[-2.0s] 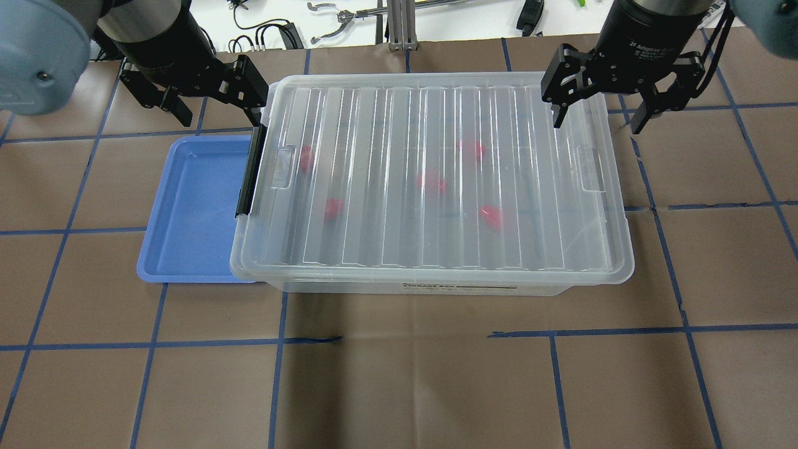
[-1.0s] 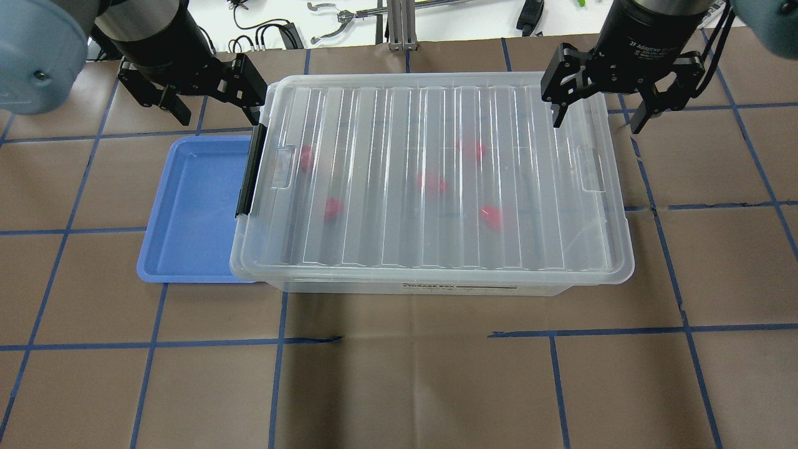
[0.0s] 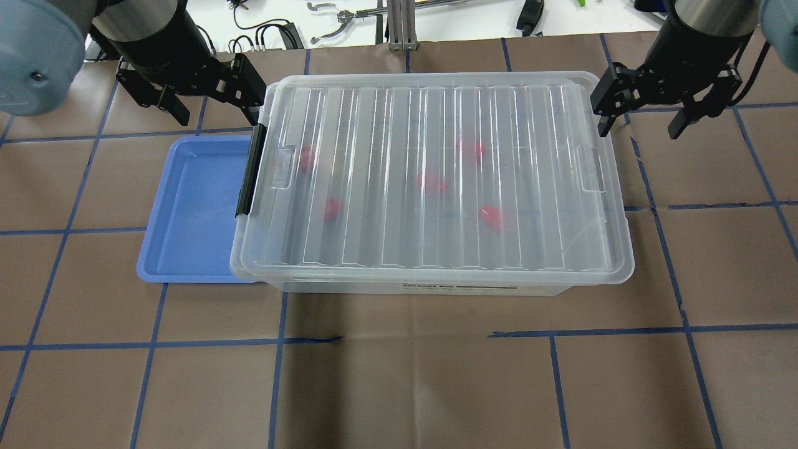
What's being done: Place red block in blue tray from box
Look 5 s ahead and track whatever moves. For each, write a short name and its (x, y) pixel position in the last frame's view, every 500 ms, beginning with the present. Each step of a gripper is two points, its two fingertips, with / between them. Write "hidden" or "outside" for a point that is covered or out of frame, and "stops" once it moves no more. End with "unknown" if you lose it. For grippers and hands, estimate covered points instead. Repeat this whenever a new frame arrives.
clear plastic lid: (434, 177) (434, 177) (434, 177) (434, 177) (453, 176) (473, 176) (505, 176) (524, 175) (548, 175) (561, 175) (561, 175)
robot's left gripper: (190, 121)/(254, 120) (191, 121)/(254, 120) (190, 120)/(253, 119) (189, 117)/(253, 116) (192, 112)/(255, 110) (194, 115)/(257, 113) (193, 119)/(257, 117) (195, 120)/(258, 118) (199, 120)/(261, 120) (214, 120)/(269, 133) (238, 113)/(275, 144)
robot's right gripper: (608, 136)/(672, 139) (608, 171)/(666, 174) (605, 192)/(661, 194) (609, 195)/(665, 197) (624, 192)/(680, 192) (649, 192)/(705, 192) (676, 194)/(733, 194) (696, 192)/(755, 190) (723, 193)/(784, 192) (734, 188)/(797, 186) (719, 167)/(787, 165)

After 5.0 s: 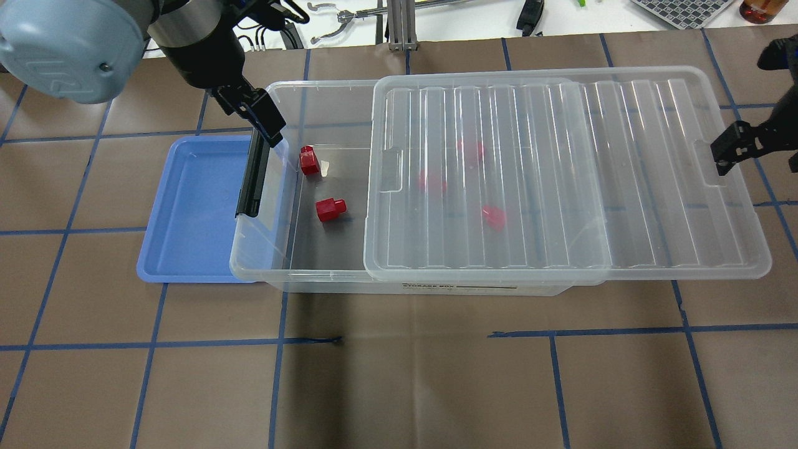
red block: (330, 210) (330, 210) (330, 210) (330, 210) (330, 210) (330, 210) (330, 207) (323, 188) (291, 163) (247, 152) (198, 150)
robot's left gripper: (240, 114)/(275, 146) (263, 121)/(273, 164) (289, 152)/(290, 194) (325, 170)/(324, 211) (328, 185)/(328, 223) (325, 188)/(328, 224) (327, 200)/(328, 214) (319, 181)/(321, 197) (285, 157)/(287, 173) (236, 131)/(239, 148) (191, 142)/(190, 159)
robot's right gripper: (714, 165)/(782, 163) (647, 131)/(719, 138) (587, 111)/(659, 120) (569, 112)/(642, 120) (558, 124)/(631, 131) (552, 131)/(624, 136) (552, 130)/(624, 135) (553, 131)/(624, 136) (553, 130)/(624, 135) (579, 126)/(650, 129) (693, 126)/(764, 130)

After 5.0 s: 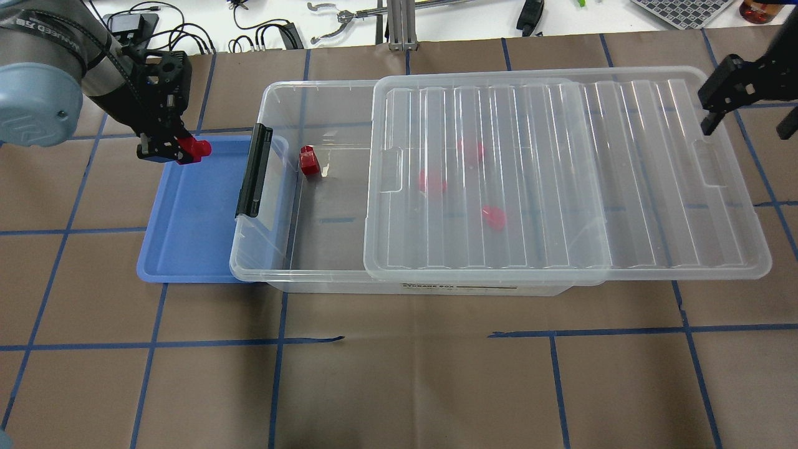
clear plastic lid: (561, 175) (561, 175) (561, 175) (561, 175) (557, 174) (546, 172) (525, 173) (499, 173) (476, 173) (453, 173) (431, 175)
red block: (193, 150) (192, 166) (207, 184) (217, 198) stops
robot's left gripper: (190, 144)/(189, 160) (190, 160)/(188, 175) (206, 179)/(204, 192) (212, 180)/(209, 203) (204, 158)/(203, 193) (215, 134)/(223, 172) (205, 104)/(239, 135) (195, 82)/(252, 91) (187, 85)/(249, 80) (192, 98)/(252, 94) (176, 101)/(238, 99)
robot's right gripper: (703, 129)/(773, 132) (770, 162)/outside (784, 188)/outside (776, 193)/outside (753, 199)/outside (735, 198)/(794, 203) (709, 195)/(765, 200) (686, 200)/(739, 205) (660, 200)/(712, 204) (637, 199)/(689, 202) (617, 199)/(669, 202)

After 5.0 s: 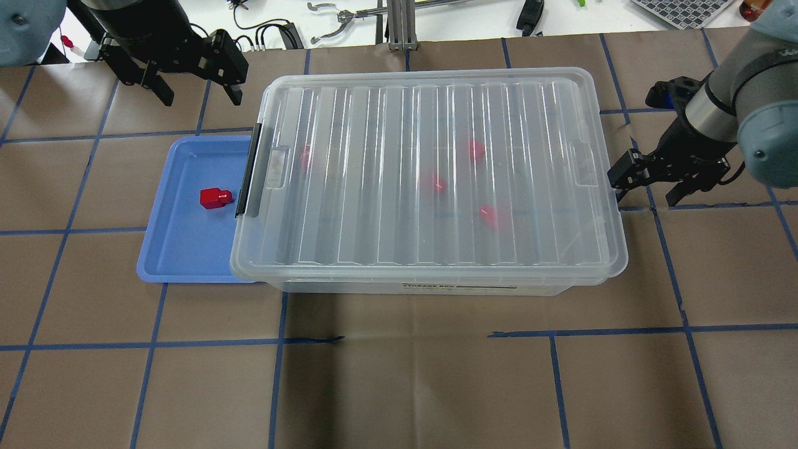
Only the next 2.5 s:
robot's right gripper: (616, 199)/(668, 202) (619, 187)/(672, 189) (641, 143)/(704, 148) (588, 125)/(660, 135) (570, 130)/(643, 139) (564, 131)/(637, 140)

